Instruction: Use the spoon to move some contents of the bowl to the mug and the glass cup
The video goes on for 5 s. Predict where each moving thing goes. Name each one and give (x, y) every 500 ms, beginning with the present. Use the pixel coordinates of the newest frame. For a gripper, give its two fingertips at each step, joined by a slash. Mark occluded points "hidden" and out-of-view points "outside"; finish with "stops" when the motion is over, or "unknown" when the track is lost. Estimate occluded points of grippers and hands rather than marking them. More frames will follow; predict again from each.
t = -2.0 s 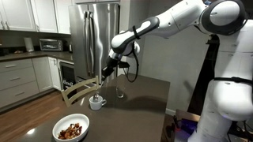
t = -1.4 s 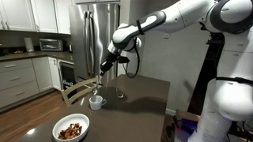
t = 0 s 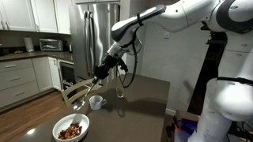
metal spoon: (85, 95) (87, 108) (84, 114) (84, 110) (86, 110) (86, 111) (86, 111) stops
small portion of trail mix: (70, 132) (70, 132) (70, 132) (70, 132) (74, 130) stops
gripper: (94, 84)/(94, 84) (95, 96)/(94, 96) (92, 102)/(91, 102) (91, 98)/(91, 98) (92, 99)/(92, 99) (92, 99)/(92, 100) (92, 100)/(91, 100) stops

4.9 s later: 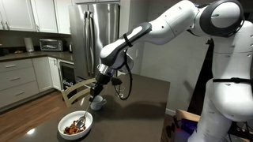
metal spoon: (85, 113) (85, 114) (84, 115) (83, 117) (81, 117) (78, 114) (76, 111) (78, 106) (83, 98) (91, 90) (99, 84)
small portion of trail mix: (74, 129) (74, 129) (73, 129) (72, 128) (71, 127) (70, 126) (69, 124) (71, 118) (75, 109) (83, 99) (92, 92)
gripper: (91, 101)/(91, 101) (91, 102)/(90, 102) (90, 104)/(90, 104) (89, 106)/(89, 106) (87, 109)/(87, 109) (87, 107)/(86, 107) (85, 101)/(85, 101) (87, 96)/(87, 96) (92, 88)/(91, 88) (99, 82)/(99, 81) (108, 77)/(108, 77)

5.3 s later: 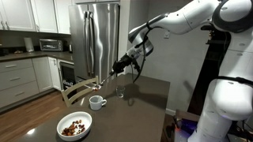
metal spoon: (103, 81) (106, 81) (107, 80) (112, 78) (116, 77) (120, 76) (124, 78) (126, 80) (126, 80) stops
small portion of trail mix: (95, 89) (98, 88) (100, 87) (105, 84) (110, 81) (114, 81) (118, 82) (121, 85) (122, 86) (121, 88) (121, 93)
gripper: (111, 75)/(110, 75) (113, 75)/(113, 75) (114, 76)/(113, 75) (120, 73)/(119, 73) (123, 72)/(122, 72) (127, 71)/(126, 71) (130, 73)/(129, 73) (132, 75)/(132, 75) stops

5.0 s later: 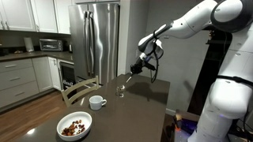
metal spoon: (126, 82) (125, 82) (124, 79) (122, 77) (114, 77) (103, 82) (94, 93) (89, 107) (88, 112) (87, 116) (86, 120)
gripper: (131, 77)/(131, 77) (130, 76)/(130, 76) (129, 73)/(129, 73) (128, 71)/(127, 71) (120, 70)/(120, 70) (110, 74)/(110, 74) (103, 85)/(103, 84) (99, 98)/(98, 98) (96, 106)/(95, 106) (94, 109)/(94, 109) (100, 106)/(96, 106)

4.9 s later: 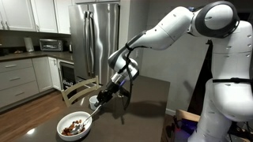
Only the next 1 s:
gripper: (99, 107)/(96, 107) (107, 94)/(101, 96) (114, 81)/(108, 85)

